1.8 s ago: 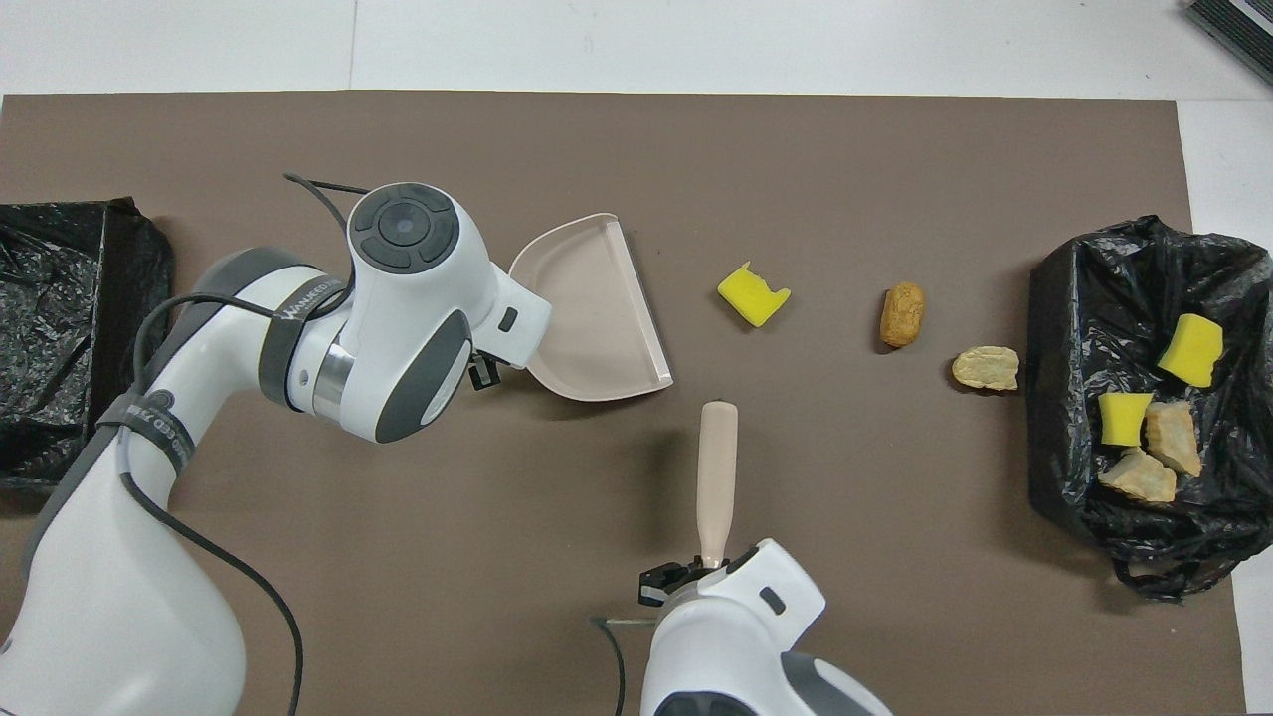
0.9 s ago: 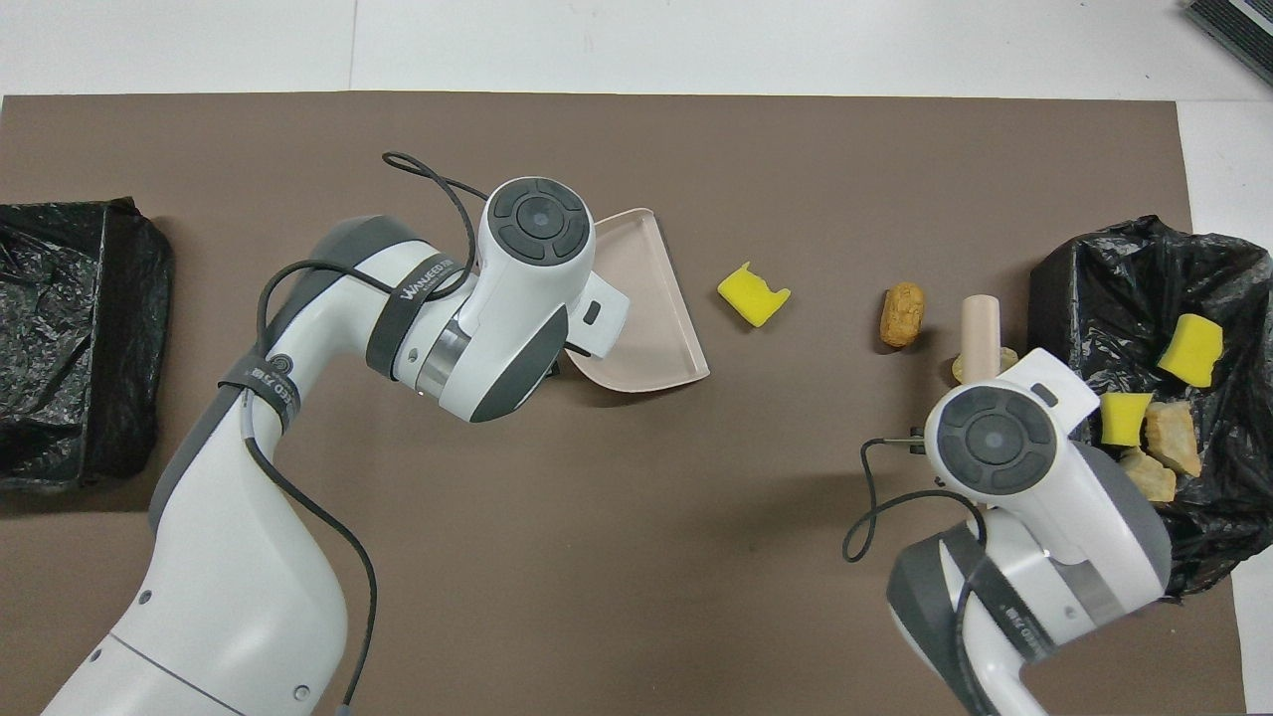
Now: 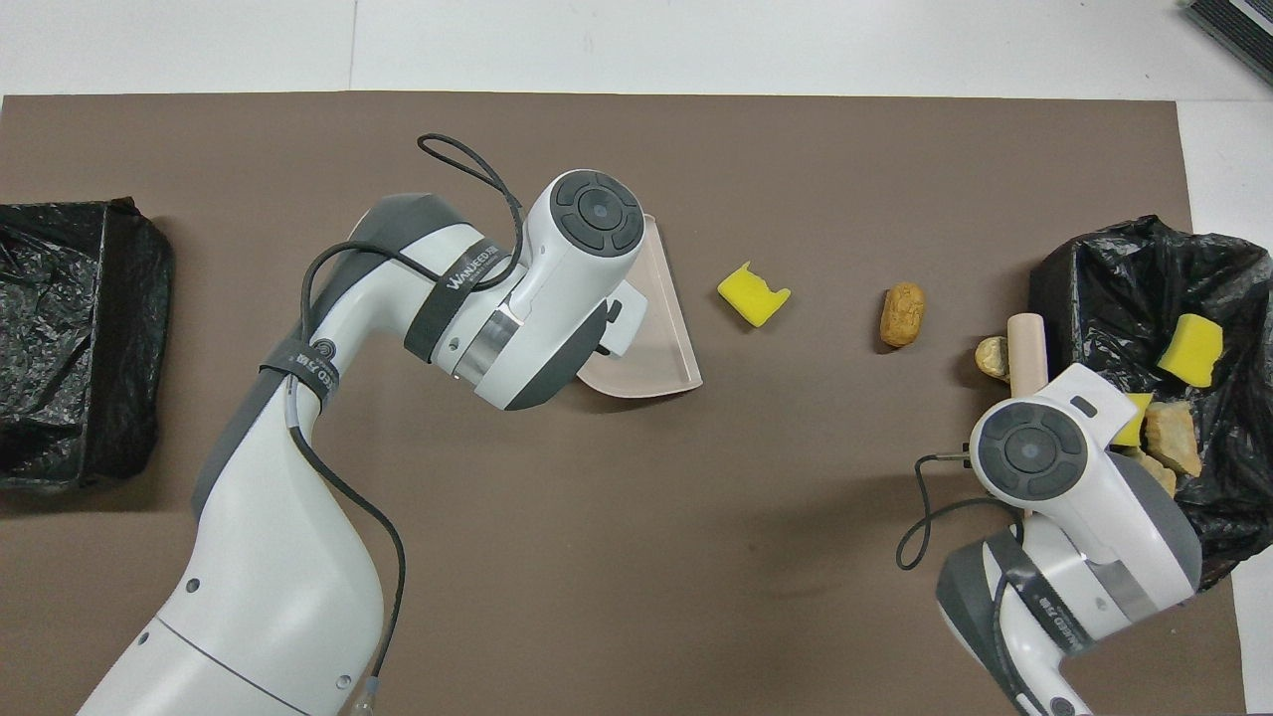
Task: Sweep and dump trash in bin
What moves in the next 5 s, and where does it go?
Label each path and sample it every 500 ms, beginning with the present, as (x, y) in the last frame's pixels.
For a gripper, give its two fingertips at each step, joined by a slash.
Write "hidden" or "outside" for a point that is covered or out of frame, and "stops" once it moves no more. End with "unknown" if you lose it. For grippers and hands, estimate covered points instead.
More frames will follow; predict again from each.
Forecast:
beige dustpan: (603, 316) (603, 316) (602, 322) (600, 349) (597, 356) (595, 356) (595, 356) (594, 356) (587, 353) stops
beige hand brush: (1032, 428) (1002, 424) (930, 389) (867, 349) (809, 354) (745, 388) (756, 378) (797, 340) (784, 301) (761, 304) (735, 358)
yellow and green sponge piece: (752, 296) (752, 296) (752, 296) (748, 297) (713, 308) hidden hidden hidden hidden hidden hidden
orange-brown nugget: (903, 314) (902, 314) (876, 297) (805, 256) (727, 247) (715, 244) (710, 243) (710, 242) (707, 232) (684, 252) hidden
pale tan food chunk: (1000, 358) (976, 355) (906, 321) (833, 288) (755, 298) (670, 360) (632, 391) (632, 393) (623, 388) (619, 386) (613, 391)
robot's left gripper: (522, 345)/(515, 322) (522, 343)/(515, 320) (520, 349)/(514, 325) (520, 376)/(514, 352) (516, 382)/(511, 358) (514, 383)/(508, 360) (512, 383)/(507, 359) (511, 382)/(506, 358) (501, 387)/(493, 365) stops
robot's right gripper: (1044, 452)/(1020, 452) (1011, 447)/(987, 446) (936, 411)/(914, 410) (871, 370)/(849, 370) (822, 376)/(803, 383) (760, 407)/(742, 417) (793, 408)/(775, 421) (823, 359)/(804, 369) (808, 308)/(791, 318) (779, 319)/(761, 329) (758, 374)/(745, 388)

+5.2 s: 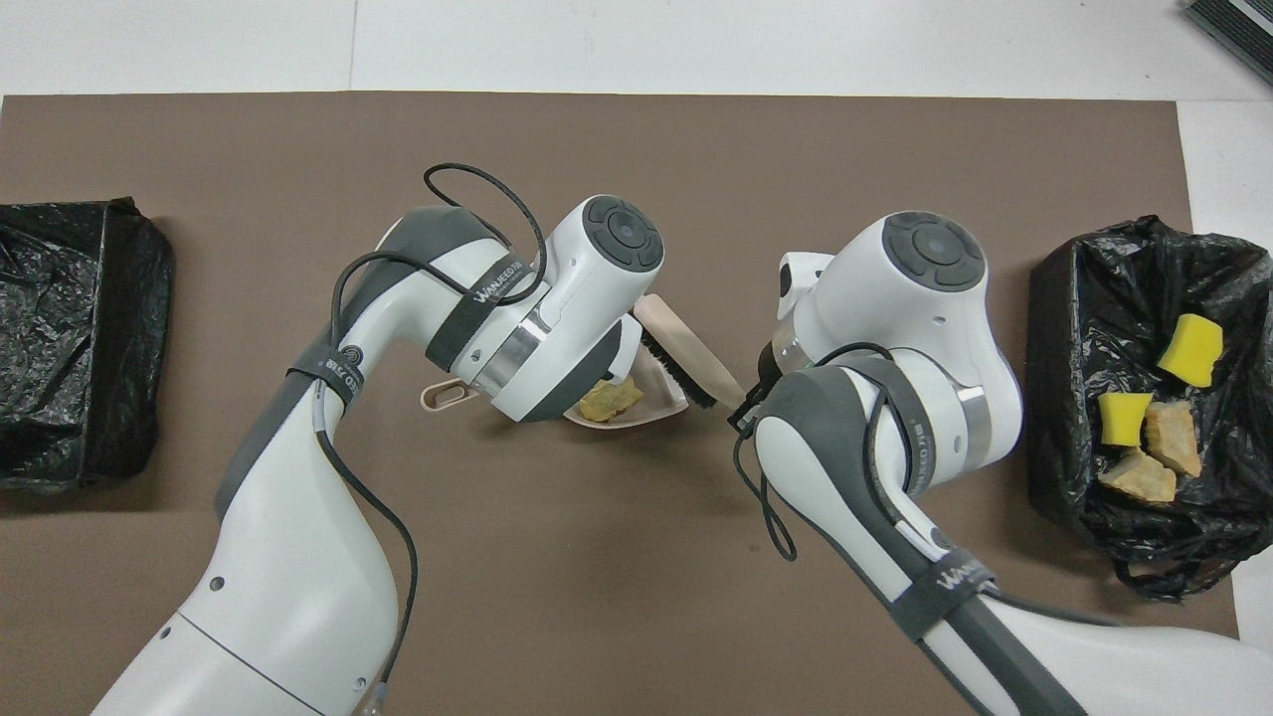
beige dustpan: (583, 350) (576, 339) (512, 340) (328, 314) (100, 316) hidden hidden hidden hidden hidden hidden
beige hand brush: (728, 384) (778, 371) (822, 379) (746, 416) (687, 461) (612, 546) (599, 588) stops
yellow and green sponge piece: hidden hidden (501, 318) (321, 292) (89, 295) hidden hidden hidden hidden (58, 360) (58, 360)
orange-brown nugget: hidden (617, 318) (559, 327) (380, 302) (149, 305) hidden hidden hidden hidden (54, 434) (54, 436)
pale tan food chunk: (609, 396) (602, 389) (536, 395) (350, 375) (127, 381) hidden hidden hidden hidden (10, 452) (10, 452)
robot's left gripper: (501, 387)/(492, 365) (497, 378)/(489, 356) (417, 365)/(413, 340) (227, 340)/(224, 313) outside outside outside outside outside outside outside
robot's right gripper: (756, 404)/(742, 418) (805, 401)/(790, 413) (856, 406)/(840, 415) (770, 440)/(750, 443) (702, 493)/(680, 495) (621, 578)/(599, 580) (615, 623)/(593, 625) (627, 626)/(583, 629) (693, 545)/(611, 549) (811, 440)/(728, 455) (952, 377)/(872, 397)

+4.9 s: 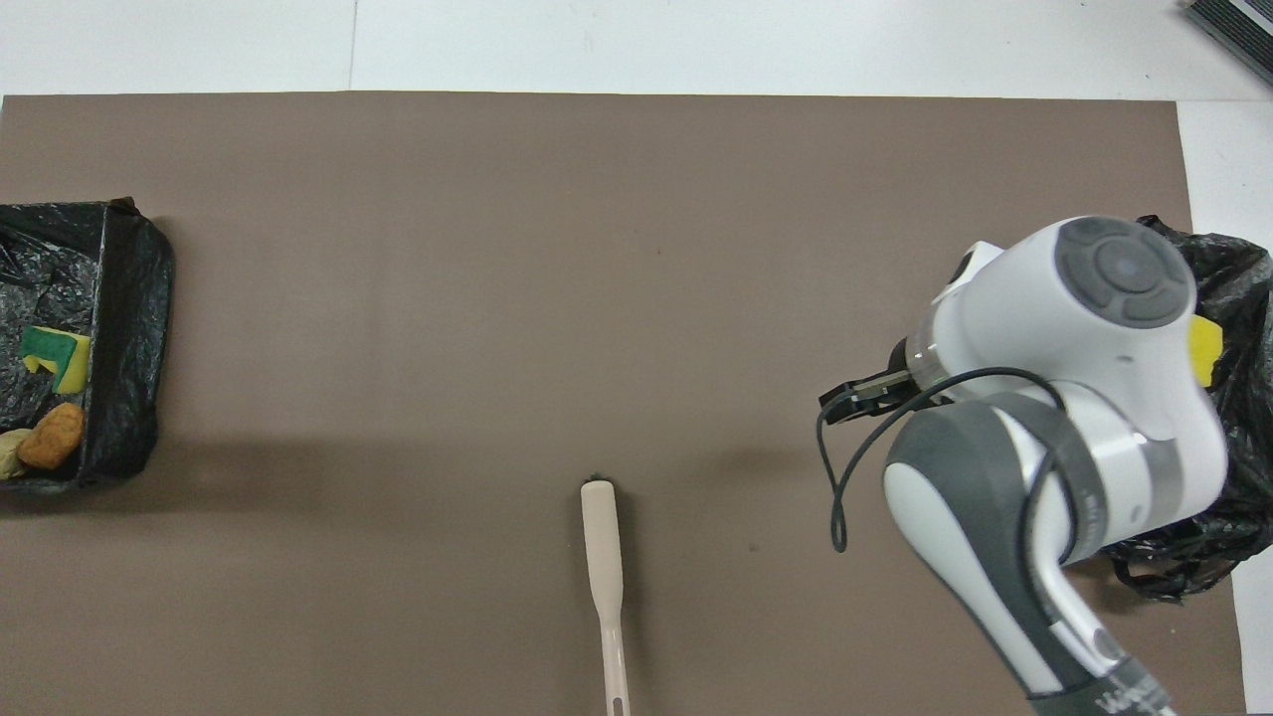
beige dustpan: hidden (104, 333) (330, 345) (481, 349) (563, 307) (594, 275) stops
robot's left gripper: outside outside (206, 377)/(200, 350) (422, 420)/(400, 404) (546, 386)/(521, 380) (585, 353)/(562, 350) (602, 346)/(539, 342) (488, 296)/(406, 299) (357, 319)/(272, 317) (232, 355)/(138, 343) (116, 354)/(5, 339)
robot's right gripper: (922, 388)/(842, 409) (1039, 346)/(955, 356) (1159, 317)/(1066, 317) (1230, 329)/(1130, 325) outside/(1168, 361) (1260, 354)/(1147, 347) (1236, 341)/(1126, 333) (1216, 344)/(1107, 333) stops

